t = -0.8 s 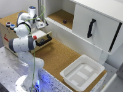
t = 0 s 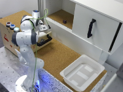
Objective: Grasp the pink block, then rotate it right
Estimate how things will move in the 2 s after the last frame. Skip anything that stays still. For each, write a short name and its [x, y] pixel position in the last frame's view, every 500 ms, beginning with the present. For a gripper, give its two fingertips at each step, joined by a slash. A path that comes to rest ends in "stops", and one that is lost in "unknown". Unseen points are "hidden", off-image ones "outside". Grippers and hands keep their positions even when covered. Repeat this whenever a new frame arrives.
gripper: [39, 32]/[33, 34] [40, 33]/[35, 35] [40, 34]/[34, 35] [38, 34]/[35, 35] [37, 32]/[34, 33]

